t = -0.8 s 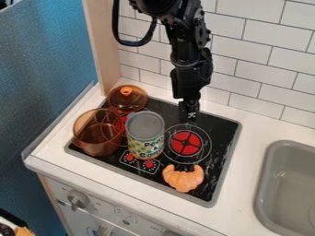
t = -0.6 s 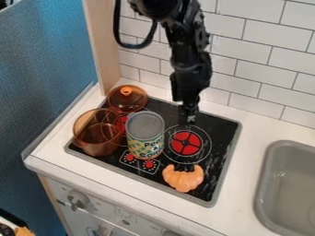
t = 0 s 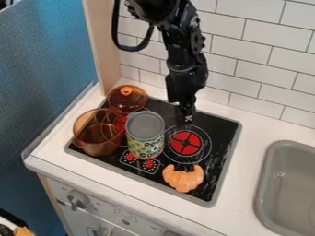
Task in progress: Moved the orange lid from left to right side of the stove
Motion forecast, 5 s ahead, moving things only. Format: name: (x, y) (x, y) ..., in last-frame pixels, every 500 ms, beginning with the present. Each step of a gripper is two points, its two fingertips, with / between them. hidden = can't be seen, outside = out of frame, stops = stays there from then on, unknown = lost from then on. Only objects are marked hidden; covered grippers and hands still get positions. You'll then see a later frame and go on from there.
orange transparent lid: (127, 99) (127, 99) (127, 99) (127, 99) (129, 100) (130, 101) (138, 99) (187, 102) (229, 120) (224, 126) (218, 131)
black robot gripper: (188, 125)/(180, 123) (168, 107)/(160, 106) (148, 103)/(141, 101) (132, 100)/(125, 98) (132, 100)/(125, 99) (132, 100)/(125, 99) (139, 99)/(132, 98) (186, 101)/(179, 100) (228, 121)/(220, 119) (224, 127)/(216, 125) (219, 133)/(211, 131)

